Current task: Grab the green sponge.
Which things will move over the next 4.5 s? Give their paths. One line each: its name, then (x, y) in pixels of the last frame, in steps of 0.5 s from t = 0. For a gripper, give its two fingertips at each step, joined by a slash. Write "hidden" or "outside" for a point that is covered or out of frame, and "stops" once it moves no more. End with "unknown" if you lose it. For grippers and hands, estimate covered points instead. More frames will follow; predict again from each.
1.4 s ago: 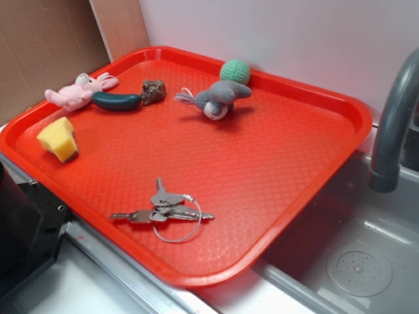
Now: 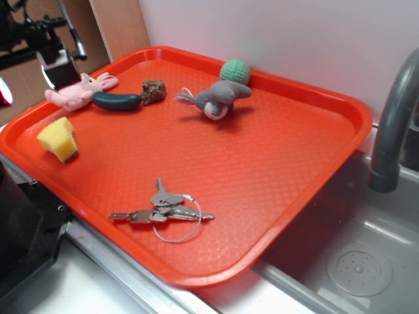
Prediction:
yellow sponge with green backing: (58, 139) (58, 139) (61, 137) (53, 140) (52, 141) (52, 141) (51, 141) (50, 141) (52, 123) (54, 101)
robot's right gripper: (9, 105)/(65, 85) (17, 138)/(66, 114) (36, 154)/(84, 136) (40, 159)/(78, 153) (24, 148)/(39, 148) (11, 148)/(40, 148) (8, 145)/(53, 144) (29, 141)/(74, 138) (47, 150)/(79, 149) (55, 114)/(78, 118)

